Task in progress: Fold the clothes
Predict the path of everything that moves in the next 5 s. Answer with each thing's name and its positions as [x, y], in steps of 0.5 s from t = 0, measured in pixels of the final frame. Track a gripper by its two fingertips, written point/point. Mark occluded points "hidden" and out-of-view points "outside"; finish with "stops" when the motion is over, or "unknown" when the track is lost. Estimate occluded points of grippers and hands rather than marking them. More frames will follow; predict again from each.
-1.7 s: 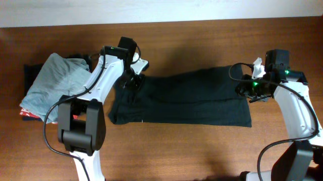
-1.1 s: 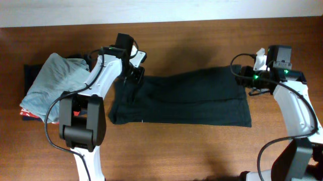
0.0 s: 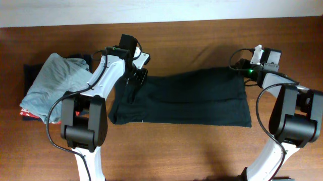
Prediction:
dark green garment: [183, 99] [183, 99] [183, 99] [182, 99] [181, 100] [181, 100] [181, 101] [180, 103] stops
robot's left gripper: [138, 80]/[146, 82] [138, 80]/[146, 82] [138, 80]/[146, 82] [138, 83]/[144, 86] [137, 86]/[144, 88] [137, 86]/[147, 89] [141, 93]/[141, 93] [135, 84]/[135, 84] [131, 90]/[131, 90] [130, 91]/[130, 91] [125, 93]/[129, 95]
robot's right gripper: [235, 65]/[245, 68] [233, 65]/[241, 68] [234, 69]/[236, 69] [239, 67]/[239, 67] [242, 78]/[242, 78] [242, 82]/[242, 82] [242, 83]/[242, 83] [243, 88]/[243, 88] [248, 92]/[249, 92] [248, 94]/[249, 94] [247, 96]/[250, 97]

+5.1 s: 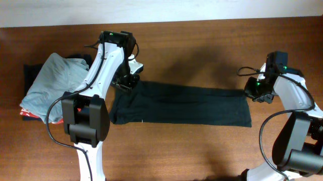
dark green garment: [179, 104] [179, 104] [179, 104] [179, 104] [179, 104] [179, 104] [185, 104] [191, 103] [204, 99] [189, 99] [184, 99]
robot's left gripper: [125, 93]/[130, 94] [131, 79]/[138, 82] [133, 80]/[141, 82] [130, 87]/[139, 90] [128, 87]/[138, 89] [128, 80]/[138, 82] [124, 78]/[135, 80] [104, 66]/[116, 67] [100, 64]/[112, 66] [86, 58]/[102, 60] [85, 58]/[102, 60]
robot's right gripper: [247, 95]/[250, 96] [236, 84]/[241, 86] [243, 86]/[250, 92] [243, 90]/[253, 96] [246, 101]/[254, 107] [237, 102]/[243, 107] [233, 102]/[235, 103] [248, 104]/[248, 104] [266, 81]/[266, 81] [208, 73]/[209, 73] [172, 87]/[173, 87]

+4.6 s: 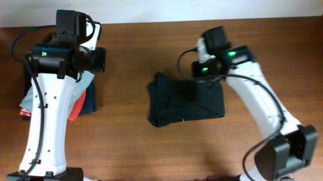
dark green garment: [185, 99] [184, 99] [183, 99] [183, 100] [183, 100] [183, 100] [183, 100] [183, 100] [182, 102] [181, 105] [178, 109]
robot's left gripper: [85, 58]/[102, 60] [85, 58]/[102, 60] [85, 59]/[102, 61] [85, 59]/[102, 61] [85, 59]/[102, 61] [101, 62]/[118, 64] [146, 86]/[157, 92] [150, 101]/[160, 106] [154, 106]/[159, 109] [154, 117]/[154, 117] [151, 120]/[151, 120]
robot's right gripper: [198, 75]/[198, 75] [168, 87]/[170, 87] [165, 88]/[174, 86] [175, 92]/[176, 92] [153, 115]/[154, 115] [187, 86]/[199, 86] [208, 93]/[220, 97] [208, 86]/[210, 86] [205, 90]/[207, 90] [207, 86]/[208, 87] [209, 83]/[212, 84]

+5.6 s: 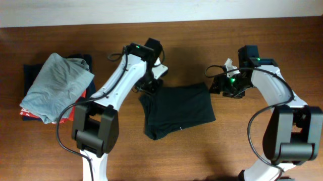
dark green garment: [177, 109] [177, 109] [176, 109] [192, 104] [193, 104] [187, 106] [182, 108] [176, 110] [175, 110] [172, 109] [169, 108]
robot's left gripper: [147, 93]/[154, 96] [110, 71]/[119, 72] [96, 68]/[105, 68] stops
robot's right gripper: [210, 91]/[223, 95] [202, 100]/[212, 101] [201, 103]/[202, 103] [222, 87]/[222, 87] [195, 95]/[195, 95] [183, 102]/[183, 102] [188, 99]/[188, 99] [172, 107]/[173, 106] [191, 103]/[191, 103] [173, 95]/[174, 95] [158, 108]/[160, 107]

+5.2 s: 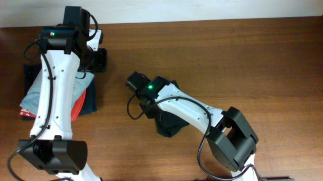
robot's left gripper: [94, 68]/[104, 68] [96, 65]/[105, 65] [149, 75]/[149, 75] [158, 99]/[158, 99] [151, 101]/[151, 101] [132, 83]/[134, 83] [118, 92]/[123, 91] [118, 99]/[130, 96] [143, 117]/[151, 110] [148, 116]/[156, 107] [158, 113]/[164, 105]
robot's right gripper: [153, 110]/[161, 105] [170, 98]/[171, 97] [180, 101]/[180, 101] [180, 107]/[180, 107] [185, 114]/[185, 114] [188, 105]/[193, 105] [188, 103]/[198, 101] [186, 98]/[197, 96] [183, 96]/[193, 96] [177, 98]/[185, 98] [178, 100]/[184, 100]

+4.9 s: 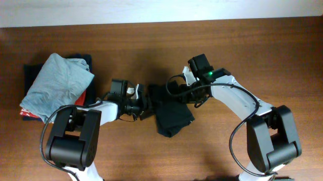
dark green garment: [170, 108] [171, 108] [171, 106] [173, 106] [159, 95] [134, 75] [75, 77] [55, 78] [54, 81] [55, 84] [56, 86]
robot's left gripper: [157, 113]/[163, 105] [161, 110]/[166, 104] [163, 106]/[166, 103] [170, 105]/[171, 105] [166, 98]/[167, 97] [135, 73]/[136, 73] [65, 76]/[65, 75] [52, 77]/[52, 76] [53, 86]/[53, 84] [47, 88]/[47, 77] [35, 83]/[35, 72]
robot's right gripper: [177, 100]/[184, 100] [176, 105]/[181, 105] [174, 107]/[179, 107] [174, 108]/[180, 108] [201, 95]/[207, 96] [204, 93]/[210, 94] [205, 93]/[211, 94] [205, 94]/[211, 95] stops

